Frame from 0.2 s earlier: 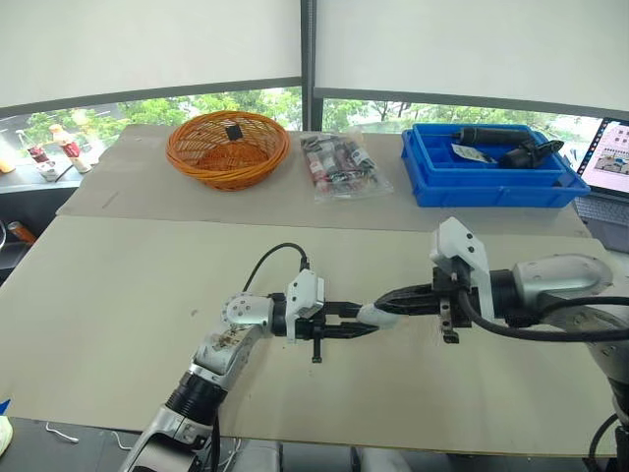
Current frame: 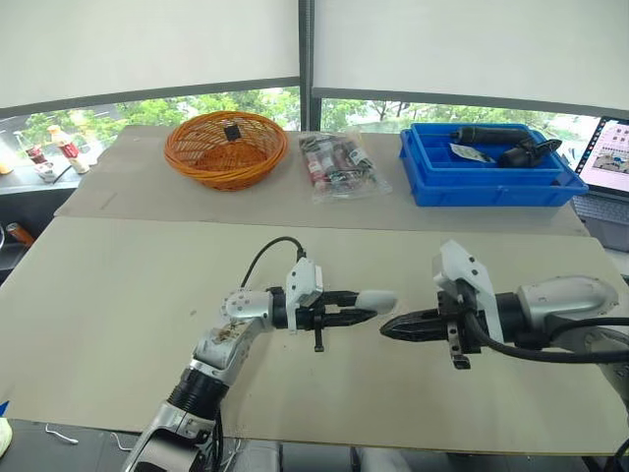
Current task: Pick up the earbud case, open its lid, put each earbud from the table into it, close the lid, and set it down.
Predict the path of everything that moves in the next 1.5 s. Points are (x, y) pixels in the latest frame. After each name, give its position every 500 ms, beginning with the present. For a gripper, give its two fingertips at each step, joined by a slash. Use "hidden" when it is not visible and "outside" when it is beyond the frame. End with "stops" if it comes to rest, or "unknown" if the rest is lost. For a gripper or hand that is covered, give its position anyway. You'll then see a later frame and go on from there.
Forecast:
white earbud case: (376, 302) (355, 300) stops
left gripper: (372, 298)/(377, 313) (351, 302)/(357, 311) (312, 290)/(325, 317) (276, 285)/(279, 331)
right gripper: (381, 327)/(380, 331) (391, 300)/(389, 303) (399, 300)/(395, 306) (433, 282)/(426, 334)

